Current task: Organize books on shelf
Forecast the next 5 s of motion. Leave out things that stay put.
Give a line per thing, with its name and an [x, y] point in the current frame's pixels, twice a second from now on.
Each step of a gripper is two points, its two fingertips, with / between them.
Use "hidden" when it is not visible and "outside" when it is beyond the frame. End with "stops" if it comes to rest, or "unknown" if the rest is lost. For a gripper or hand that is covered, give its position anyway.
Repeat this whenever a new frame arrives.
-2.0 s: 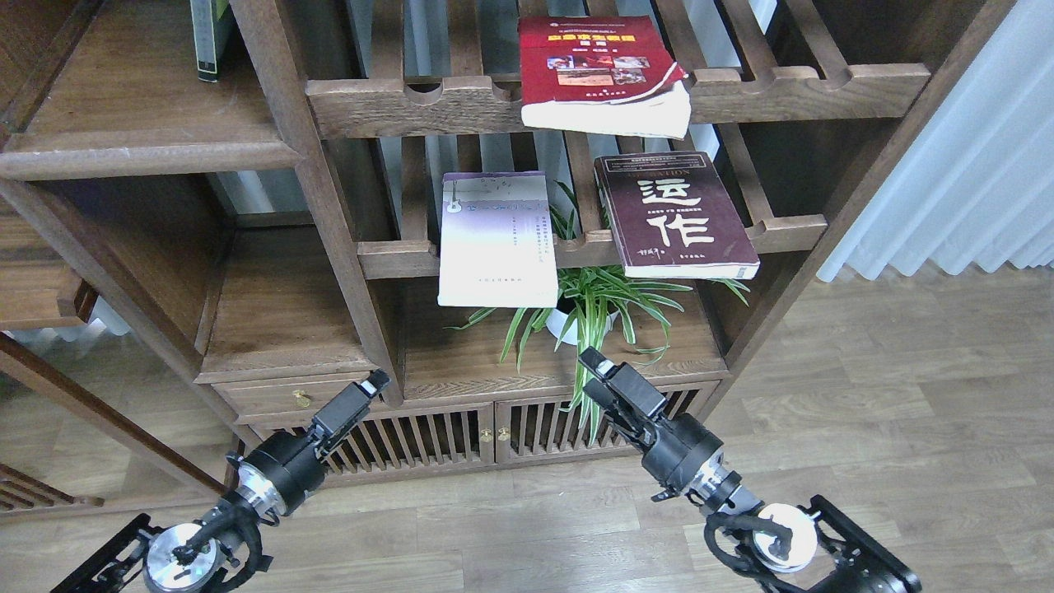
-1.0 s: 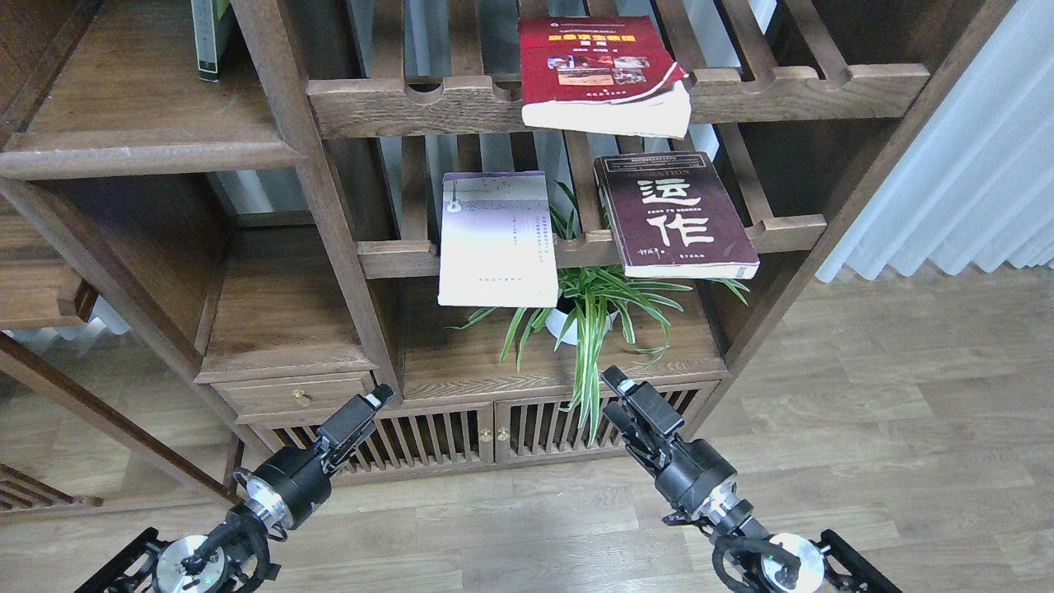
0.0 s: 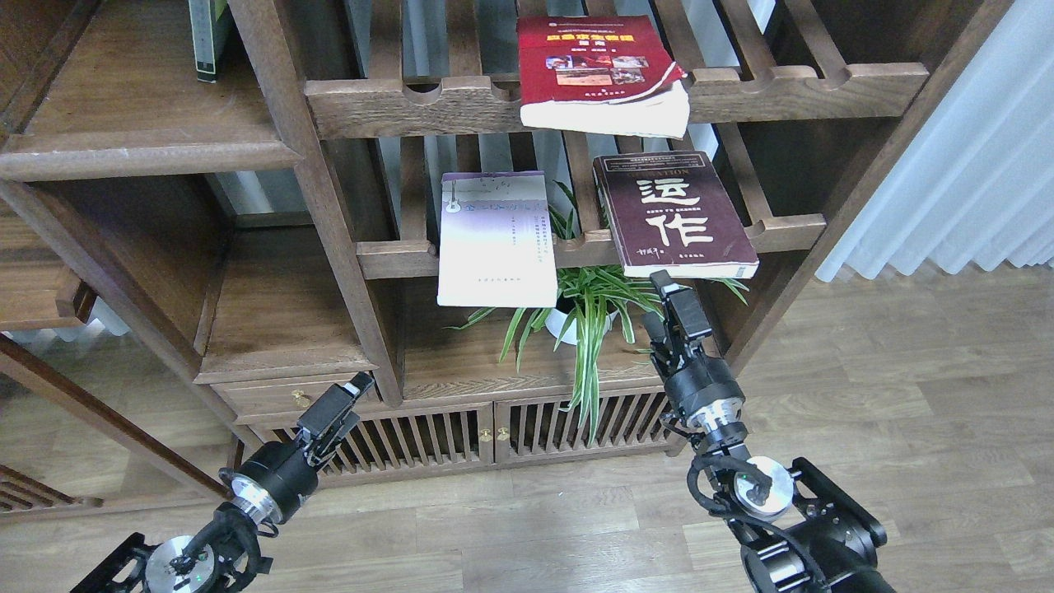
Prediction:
maroon book with white characters: [675, 214] [675, 214] [675, 214] [675, 214] [671, 248] [646, 430] [549, 510] [536, 518] [525, 525] [514, 521] [508, 513]
robot's left gripper: [344, 373]/[397, 416] [342, 381]/[394, 423] [336, 389]/[388, 431] [332, 397]/[385, 437] [334, 411]/[385, 450] [358, 444]/[408, 482] [401, 470]/[447, 512] [427, 494]/[471, 534] [448, 498]/[478, 524] [465, 503]/[480, 517] [474, 509]/[475, 511]
robot's right gripper: [686, 283]/[623, 299] [726, 260]/[663, 264] [714, 256]/[682, 257] [697, 254]/[694, 254] [705, 300]/[703, 300] [671, 472]/[668, 473] [593, 532]/[591, 533] [575, 541]/[573, 542] [562, 551]/[559, 553] [562, 551]/[559, 553] [590, 540]/[539, 573]

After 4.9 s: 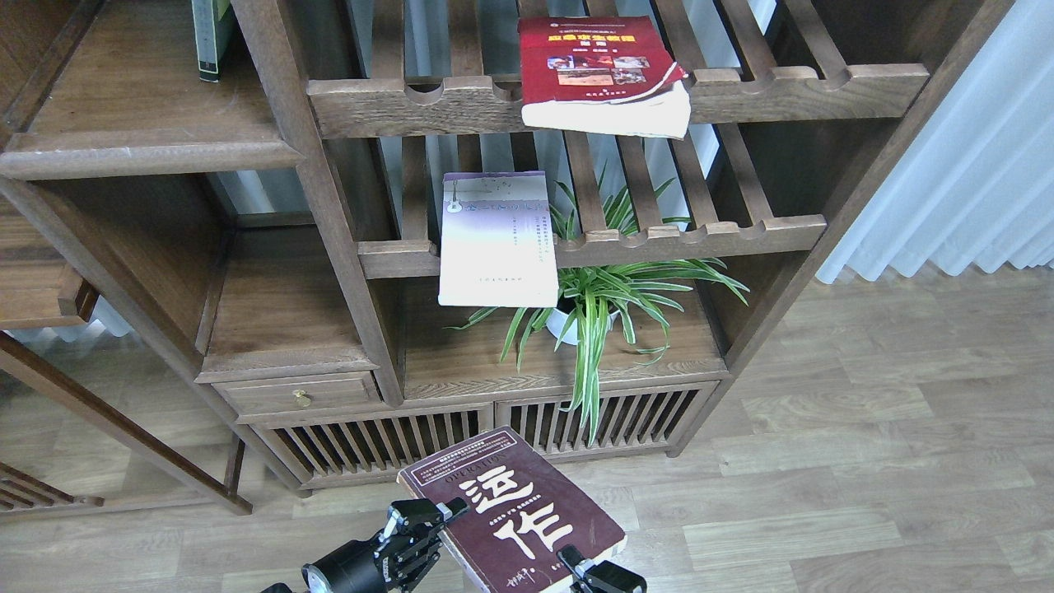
maroon book with white characters: [512, 516] [473, 497] [362, 465] [278, 408] [186, 298] [107, 148] [90, 53] [93, 21] [119, 13] [126, 7] [126, 5]
thin green book: [211, 33] [211, 33] [211, 33] [211, 33] [211, 33] [211, 33] [211, 33] [211, 33] [213, 33] [232, 30] [239, 30]
robot's left gripper: [474, 511]/[476, 513] [414, 476]/[416, 478] [316, 454]/[318, 456] [271, 398]/[273, 400] [153, 276]/[156, 278] [0, 63]/[7, 67] outside outside outside outside outside
robot's right gripper: [565, 547]/[555, 554] [582, 539]/[526, 580] [578, 539]/[523, 580] [577, 535]/[521, 576] [579, 539]/[524, 581] [583, 541]/[529, 581] [584, 540]/[529, 580] [584, 536]/[529, 577] stops

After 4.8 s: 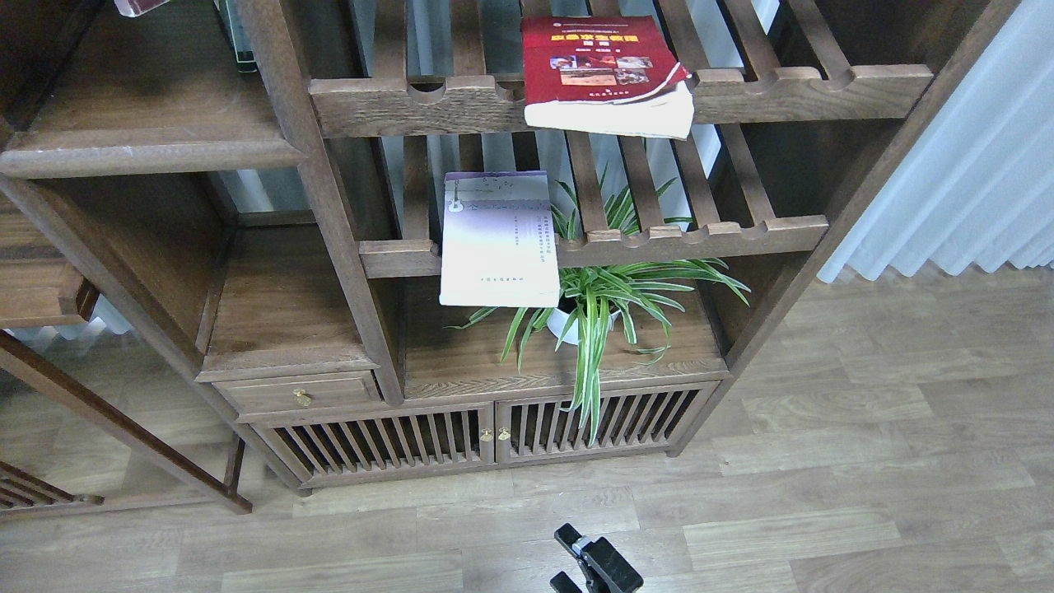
maroon book with white characters: [142, 5] [99, 6] [56, 6] [37, 8] [97, 12] [152, 13] [176, 29] [179, 54] stops
robot's left gripper: outside outside outside outside outside outside outside outside outside [147, 111]/[219, 198] [232, 345]/[279, 409]
robot's right gripper: [583, 530]/[528, 570] [584, 525]/[530, 565] [585, 525]/[531, 564] [584, 519]/[530, 559] [584, 518]/[529, 558] [583, 516]/[529, 555] [584, 515]/[529, 555] [587, 509]/[533, 548] [591, 489]/[535, 525] [582, 427]/[524, 463] [541, 326]/[486, 371]

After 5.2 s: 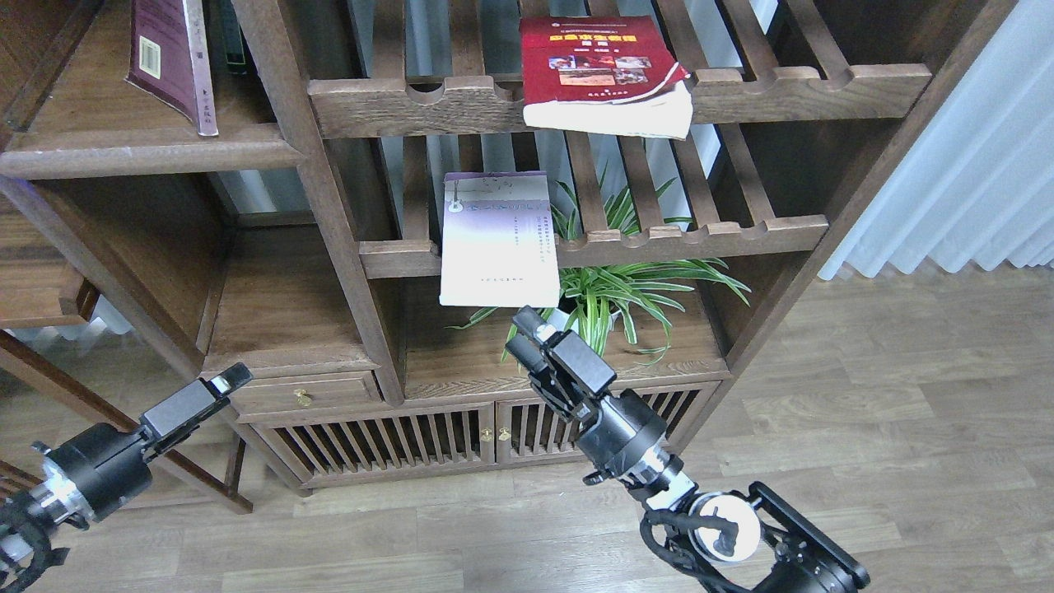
red book with cover photos: [603, 74] [603, 74] [603, 74] [603, 74] [603, 74] [607, 70] [617, 66] [634, 94] [704, 282] [646, 439] [574, 471]
robot's left gripper: [219, 354]/[267, 416] [214, 358]/[262, 420] [214, 356]/[262, 418] [216, 355]/[263, 416] [215, 354]/[263, 416] [215, 353]/[263, 415] [215, 352]/[263, 414] [239, 365]/[289, 422] [300, 383]/[349, 435] [421, 443]/[470, 487] [418, 505]/[466, 549]
robot's right gripper: [546, 274]/[488, 321] [593, 148]/[524, 192] [615, 90]/[541, 134] [610, 83]/[537, 127] [609, 62]/[535, 104] [622, 53]/[577, 75] [608, 78]/[605, 80] [655, 202]/[653, 203] [741, 340]/[738, 341] [639, 479]/[636, 480] [578, 503]/[575, 504]

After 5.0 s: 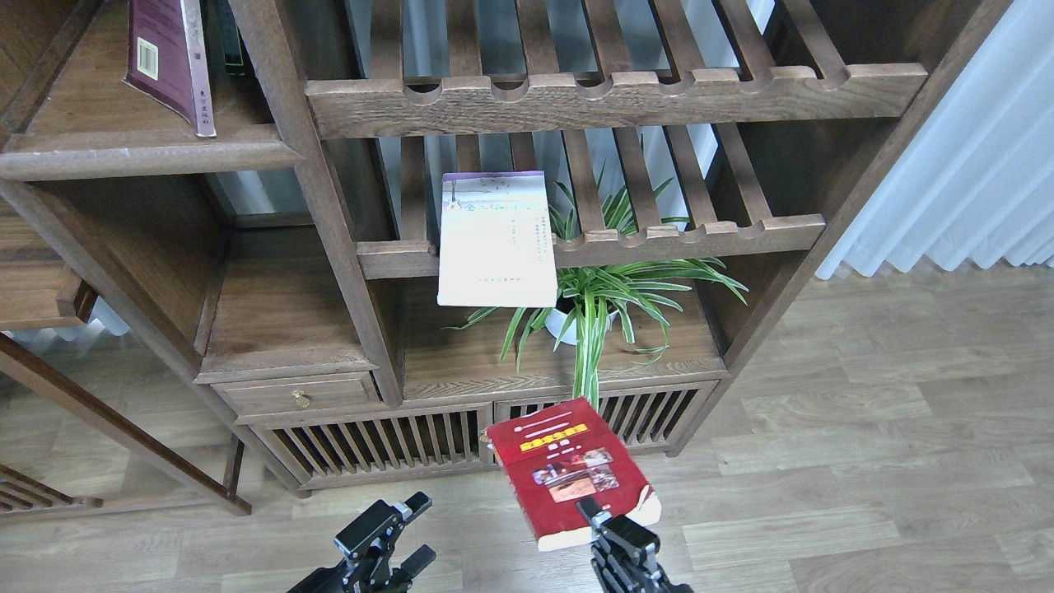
red book with cover photos: [571, 473] [525, 509] [515, 517] [514, 516] [445, 504] [239, 400] [114, 233] [33, 57] [58, 31] [82, 5] [142, 6]
robot's left gripper: [418, 505]/[466, 550] [439, 516]/[487, 558] [470, 511]/[495, 531] [494, 514]/[497, 517] [407, 473]/[410, 476] [231, 404]/[234, 408] outside outside outside outside outside
robot's right gripper: [576, 505]/[573, 506] [535, 542]/[533, 544] [530, 550]/[527, 553] [528, 560]/[525, 563] [561, 567]/outside [567, 583]/outside stops

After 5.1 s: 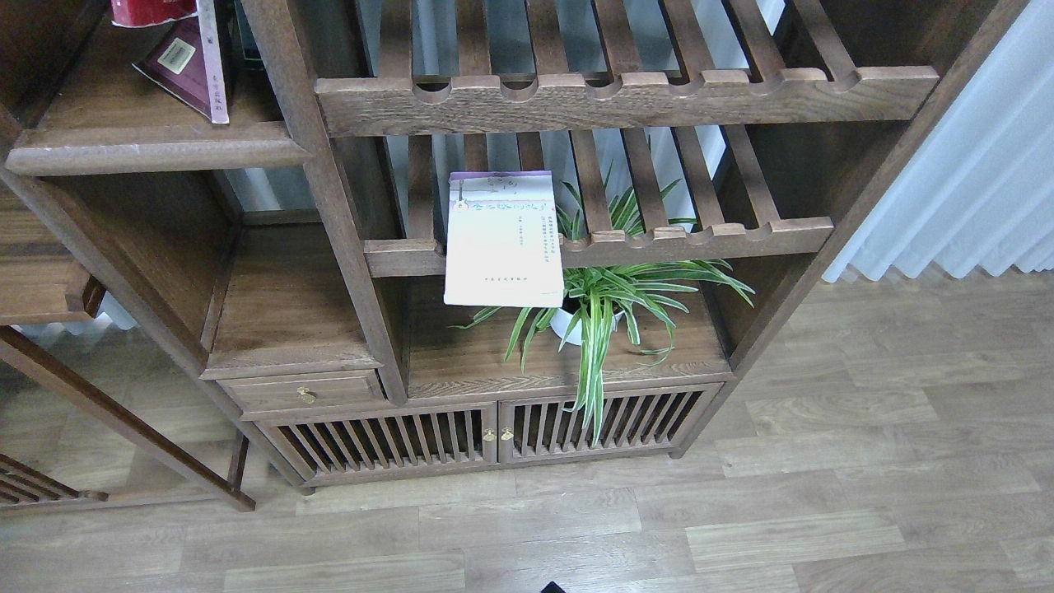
red book with cover photos: [153, 7] [102, 58] stops
white and lavender book: [497, 239] [497, 239] [497, 239] [497, 239] [497, 239] [497, 239] [497, 239] [497, 239] [496, 237] [489, 227] [455, 232]
robot's left gripper: outside outside outside/[163, 57] [131, 193]/[183, 276] [129, 432]/[168, 496] [96, 492]/[138, 552] [110, 487]/[152, 546] [104, 472]/[147, 532] [97, 467]/[141, 526] [88, 470]/[133, 529] [110, 489]/[157, 542]
robot's right gripper: [569, 586]/outside [564, 575]/outside [564, 548]/[514, 591] [558, 471]/[510, 514] [506, 419]/[464, 475] [519, 316]/[470, 363] [496, 295]/[452, 344] [513, 282]/[471, 327] [528, 253]/[498, 278] [506, 256]/[504, 257] [491, 275]/[490, 276]

